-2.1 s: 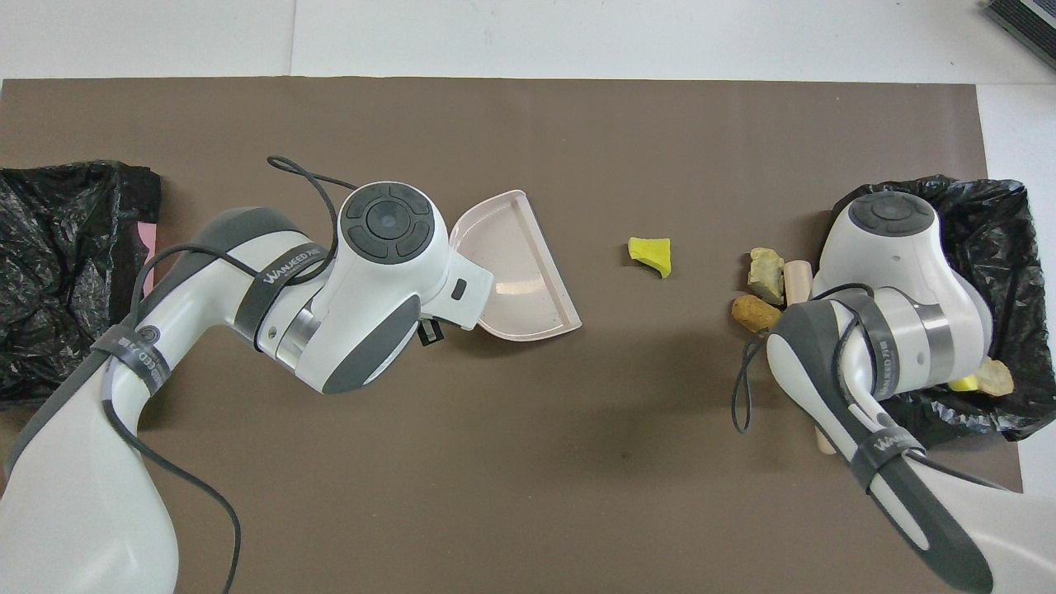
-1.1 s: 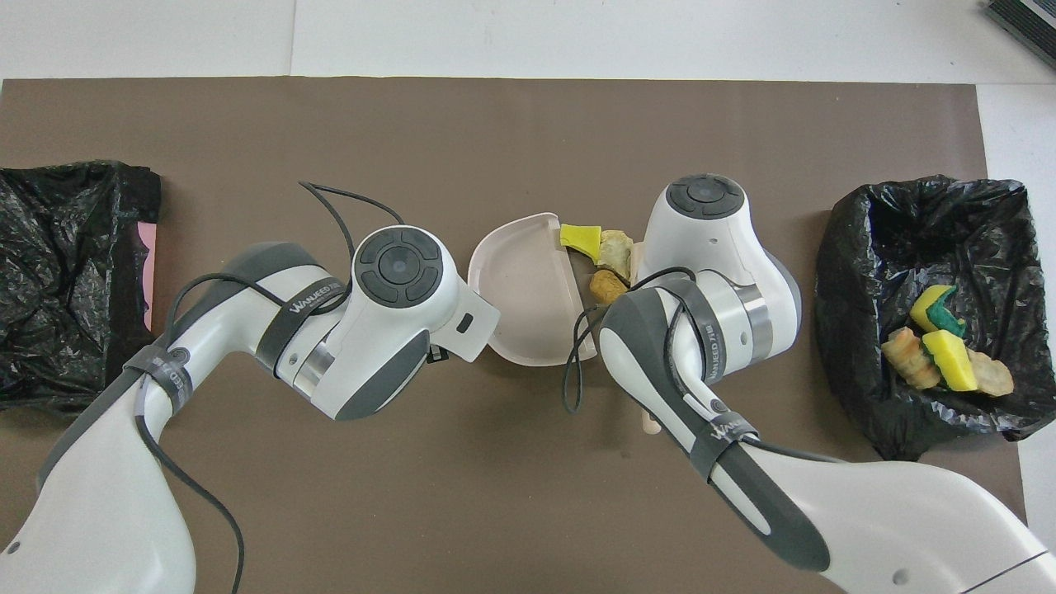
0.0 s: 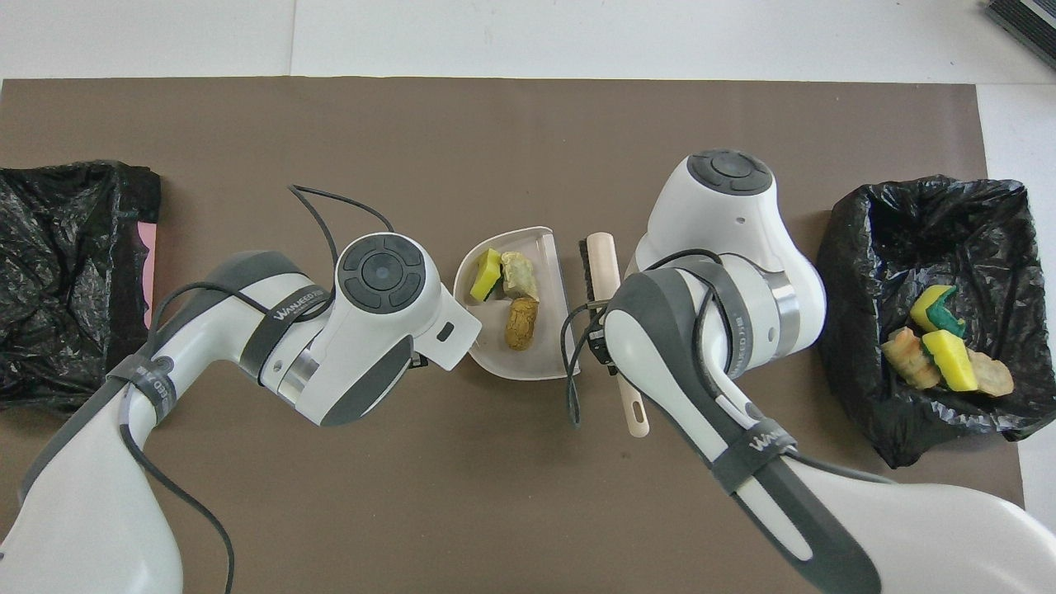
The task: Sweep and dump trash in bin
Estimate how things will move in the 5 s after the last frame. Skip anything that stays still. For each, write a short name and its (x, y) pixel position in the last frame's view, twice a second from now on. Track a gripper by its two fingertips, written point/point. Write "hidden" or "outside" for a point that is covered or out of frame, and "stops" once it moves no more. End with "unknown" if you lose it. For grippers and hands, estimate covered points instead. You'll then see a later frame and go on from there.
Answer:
beige dustpan: (507, 307) (454, 301) (322, 294) (165, 289) (42, 290) (11, 302) hidden hidden (18, 302) (116, 264) (251, 231)
beige hand brush: (615, 332) (630, 360) (581, 393) hidden (487, 472) (488, 477) hidden (488, 477) stops
yellow sponge piece: (487, 274) (437, 264) (309, 257) (142, 254) (2, 259) hidden hidden hidden hidden hidden hidden
pale bread chunk: (516, 274) (470, 267) (343, 261) (178, 255) (32, 257) (2, 275) hidden (26, 277) (26, 277) hidden hidden
brown nugget: (521, 322) (468, 317) (339, 318) (179, 315) (40, 319) (4, 331) (3, 336) (28, 351) hidden (30, 351) (30, 351)
robot's left gripper: (415, 330)/(412, 310) (356, 312)/(355, 291) (215, 302)/(217, 279) (15, 316)/(13, 291) outside outside outside outside outside outside (187, 316)/(165, 303)
robot's right gripper: (625, 364)/(609, 367) (649, 390)/(631, 393) (573, 456)/(554, 459) (520, 488)/(502, 490) (499, 505)/(482, 507) (510, 505)/(472, 509) (539, 486)/(469, 490) (639, 430)/(560, 433) (789, 341)/(710, 347) (925, 292)/(841, 310) (1014, 289)/(924, 295)

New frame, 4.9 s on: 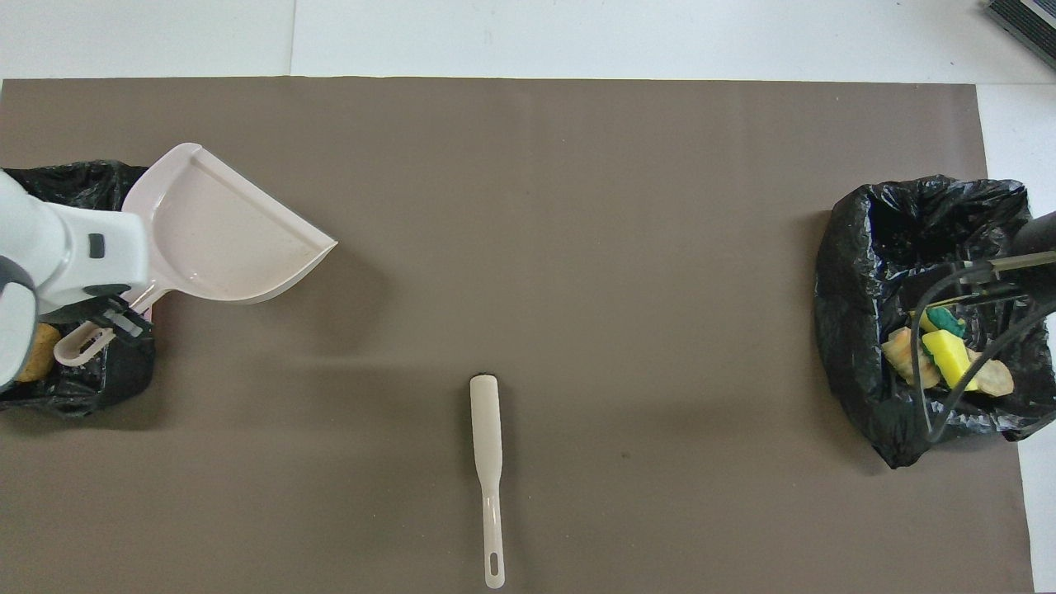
beige dustpan: (208, 236) (367, 216) (430, 212) (456, 205) (472, 210) (476, 216) stops
robot's left gripper: (134, 322)/(112, 307) (346, 302)/(324, 296) (441, 287)/(420, 286) (466, 274)/(446, 275) (480, 281)/(459, 281) (491, 288)/(460, 287) (464, 269)/(398, 264) (319, 254)/(239, 246) (144, 265)/(46, 251) (102, 281)/(5, 271) (99, 282)/(0, 270)

